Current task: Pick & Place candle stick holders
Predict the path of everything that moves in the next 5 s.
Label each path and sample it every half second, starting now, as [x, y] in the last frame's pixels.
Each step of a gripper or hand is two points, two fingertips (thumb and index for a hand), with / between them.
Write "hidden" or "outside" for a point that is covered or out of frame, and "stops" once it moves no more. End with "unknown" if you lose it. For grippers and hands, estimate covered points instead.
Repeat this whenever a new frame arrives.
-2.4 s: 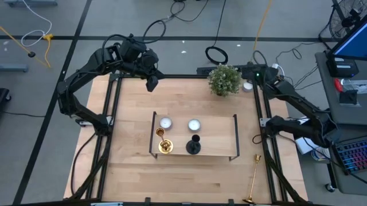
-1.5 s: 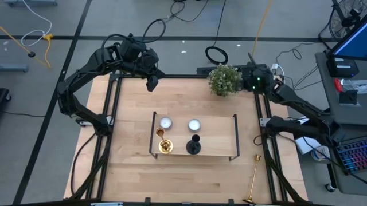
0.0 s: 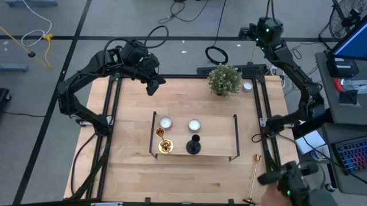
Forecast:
human hand: [267, 188]/[275, 181] [267, 189]/[272, 182] [266, 190]/[269, 185] [261, 193]/[263, 188] [253, 193]/[251, 188] [252, 198]/[250, 193] [252, 201]/[250, 195] [252, 201]/[250, 194] [252, 201]/[251, 193] [250, 202]/[253, 197] [248, 202]/[255, 198]
robot's left gripper: [165, 81]/[165, 82] [165, 80]/[165, 81] [165, 81]/[165, 82] [165, 85]/[165, 86] [164, 86]/[164, 88] [161, 89]/[161, 90] [157, 91]/[157, 93] [156, 88]/[157, 89] stops
robot's right gripper: [250, 23]/[250, 23] [254, 43]/[254, 43] [251, 66]/[251, 66] [250, 69]/[255, 70] [245, 70]/[254, 71] [243, 75]/[251, 79] [246, 82]/[251, 89] [242, 78]/[246, 85] [234, 65]/[238, 72] [236, 42]/[236, 49] [244, 28]/[241, 32]

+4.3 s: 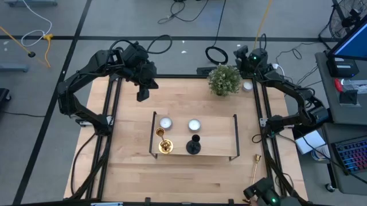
human hand: [252, 203]/[253, 197] [246, 201]/[253, 197] [254, 203]/[260, 199] [256, 202]/[256, 196] [255, 201]/[252, 192] [252, 200]/[252, 191] [249, 200]/[252, 189] [246, 200]/[252, 188] [244, 202]/[249, 187] [242, 203]/[247, 186] [244, 203]/[252, 194]
robot's right gripper: [234, 51]/[235, 58] [239, 32]/[239, 36] [247, 21]/[245, 26] [250, 50]/[255, 59] [246, 75]/[250, 82] [246, 69]/[251, 77] [239, 61]/[245, 67] [240, 61]/[248, 70] [235, 57]/[244, 64] [227, 54]/[230, 64] [233, 63]/[234, 75]

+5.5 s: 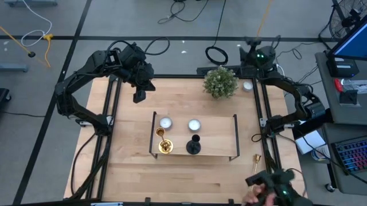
human hand: [245, 200]/[259, 188] outside outside [249, 201]/[254, 190] [252, 198]/[255, 187] [252, 196]/[254, 184] [251, 195]/[251, 184] [250, 193]/[251, 182] stops
robot's right gripper: [244, 36]/[239, 47] [243, 39]/[240, 50] [250, 76]/[254, 88] [249, 82]/[253, 92] [249, 79]/[252, 90] [245, 79]/[248, 90] [246, 82]/[250, 92] stops

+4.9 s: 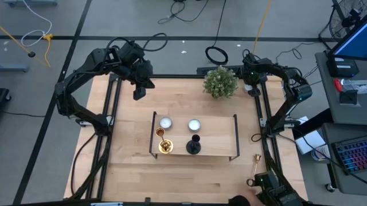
human hand: [249, 193]/[251, 183] [248, 188]/[251, 181] [248, 187]/[251, 180] [248, 186]/[251, 179] [247, 186]/[250, 179] [246, 187]/[249, 181] [244, 190]/[247, 184] [244, 190]/[247, 184] [245, 189]/[249, 182] [248, 186]/[251, 179] [250, 185]/[252, 178]
robot's left gripper: [154, 86]/[154, 88] [153, 88]/[153, 89] [153, 86]/[153, 87] [151, 81]/[152, 82] [147, 78]/[147, 79] [145, 77]/[145, 78] stops

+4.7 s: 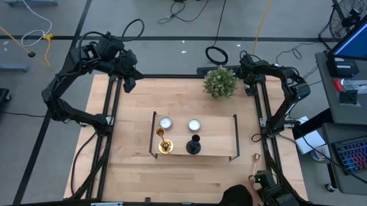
human hand: [249, 185]/[252, 178] [250, 184]/[252, 177] [249, 188]/[250, 181] [247, 192]/[248, 185] [247, 197]/[248, 191] [248, 203]/[250, 198] [247, 205]/[250, 201] [247, 205]/[249, 200] stops
robot's right gripper: [248, 82]/[250, 91] [249, 82]/[251, 91] [250, 81]/[251, 90] [248, 83]/[251, 91] [244, 86]/[250, 93] [246, 87]/[252, 93] [244, 95]/[251, 101] [246, 88]/[252, 95] [244, 84]/[251, 93] [243, 86]/[251, 97] [244, 89]/[251, 100]

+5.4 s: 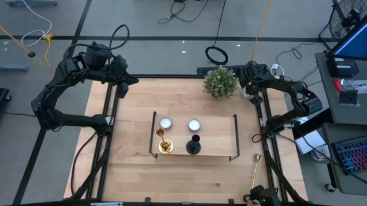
small white tealight candle: [246, 93] [246, 93] [246, 93] [246, 94] [246, 94] [247, 95] [247, 95] [247, 95] [247, 91] [247, 83] [246, 76]
human hand: [249, 203]/[247, 198] [248, 204]/[246, 199] [248, 204]/[246, 200] [248, 204]/[247, 200] [248, 205]/[248, 201] [250, 205]/[251, 201] [251, 205]/[253, 201] [250, 205]/[252, 201] [251, 205]/[249, 201] [253, 205]/[254, 201] outside
robot's right gripper: [243, 88]/[249, 99] [242, 88]/[248, 99] [239, 89]/[245, 101] [241, 92]/[246, 101] [243, 92]/[248, 101] [245, 93]/[250, 103] [248, 92]/[252, 102] [245, 92]/[249, 100] [242, 87]/[247, 95] [244, 78]/[248, 86] [242, 70]/[245, 79]

